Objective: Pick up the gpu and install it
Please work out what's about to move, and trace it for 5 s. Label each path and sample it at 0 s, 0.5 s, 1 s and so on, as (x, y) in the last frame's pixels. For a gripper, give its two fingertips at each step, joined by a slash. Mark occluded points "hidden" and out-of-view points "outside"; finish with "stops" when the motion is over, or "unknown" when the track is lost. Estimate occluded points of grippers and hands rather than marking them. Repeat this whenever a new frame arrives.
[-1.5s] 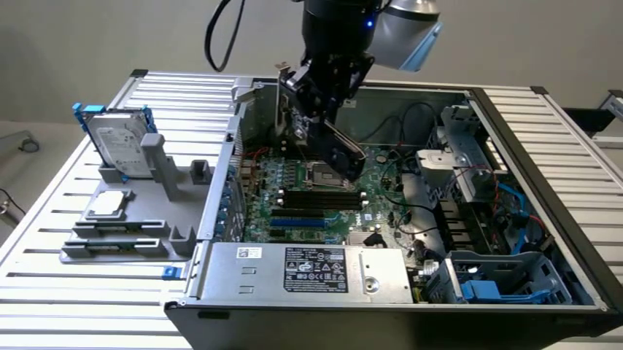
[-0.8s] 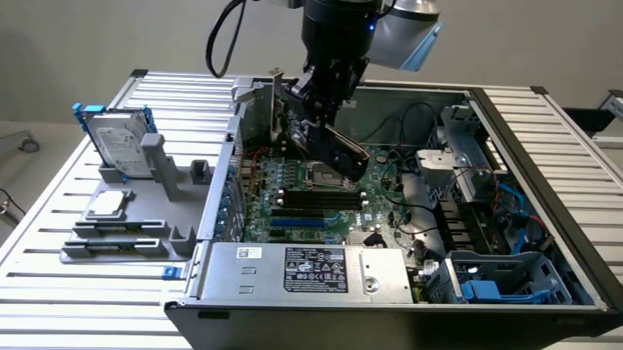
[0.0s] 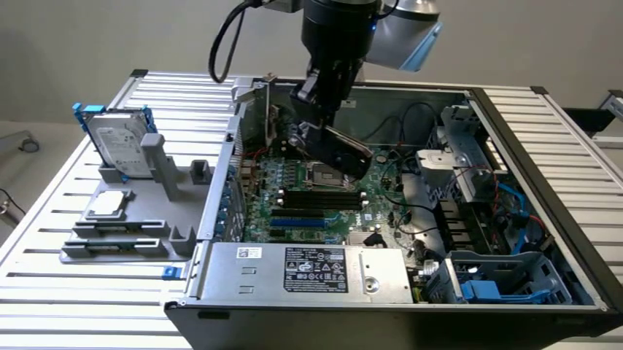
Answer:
black graphics card: (318, 139) (318, 140) (318, 141) (318, 142) (318, 144) (317, 148) (316, 154) (316, 161) (313, 168) (308, 174) (303, 180)
gripper: (321, 131)/(316, 137) (321, 131)/(316, 137) (320, 131)/(317, 138) (320, 132)/(317, 139) (319, 134)/(318, 142) (319, 139)/(318, 146) (318, 145)/(318, 153) (318, 154)/(318, 162) (318, 161)/(318, 169) (315, 167)/(315, 175) (302, 171)/(302, 180)

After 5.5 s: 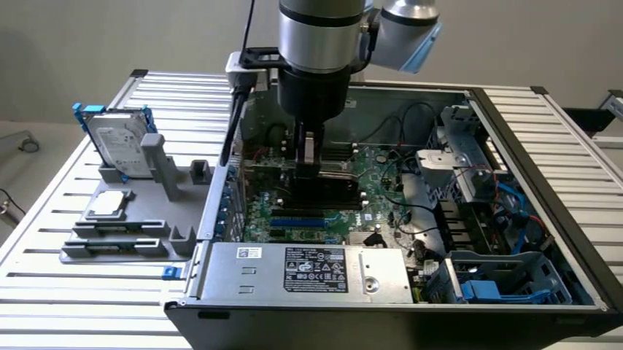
black graphics card: (302, 184) (301, 188) (299, 193) (297, 197) (297, 199) (296, 200) (296, 202) stops
gripper: (303, 174)/(303, 183) (303, 178)/(303, 187) (301, 182)/(301, 191) (299, 186)/(300, 195) (300, 190)/(300, 199) (299, 192)/(300, 201) (299, 194)/(299, 202) stops

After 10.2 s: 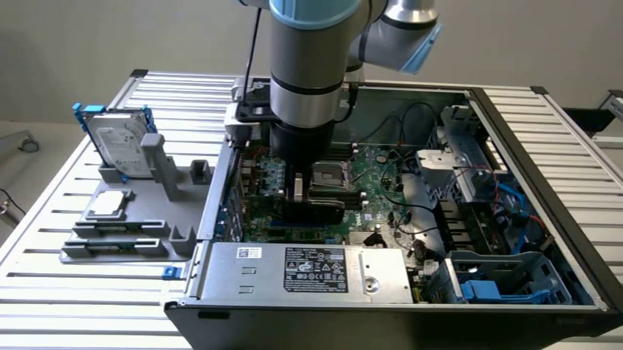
gripper: (294, 202)/(294, 210) (294, 202)/(294, 211) (294, 201)/(294, 211) (294, 193)/(294, 216) (294, 186)/(294, 214) (293, 180)/(293, 208) (293, 181)/(293, 198) (293, 185)/(293, 192) (293, 190)/(293, 190) stops

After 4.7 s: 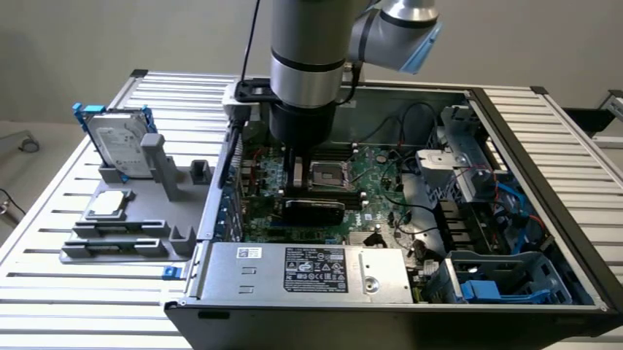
gripper: (293, 193)/(293, 193) (293, 194)/(293, 194) (293, 195)/(293, 195) (293, 196)/(293, 196) (293, 196)/(293, 197) (292, 195)/(292, 196) (292, 190)/(292, 190) (290, 186)/(290, 187) (284, 184)/(284, 185) (276, 183)/(276, 184) (267, 183)/(267, 183)

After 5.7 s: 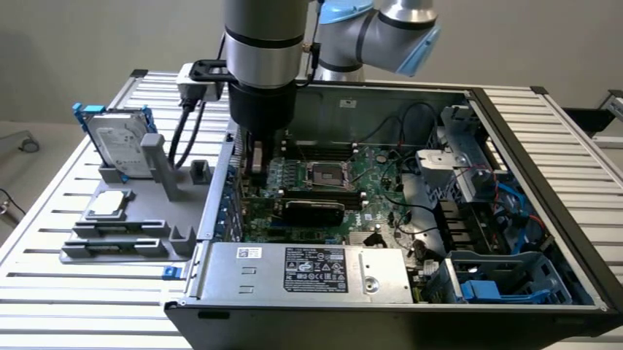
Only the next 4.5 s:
gripper: (259, 183)/(259, 183) (253, 183)/(253, 183) (250, 184)/(250, 184) (249, 182)/(249, 182) (248, 183)/(248, 183) stops

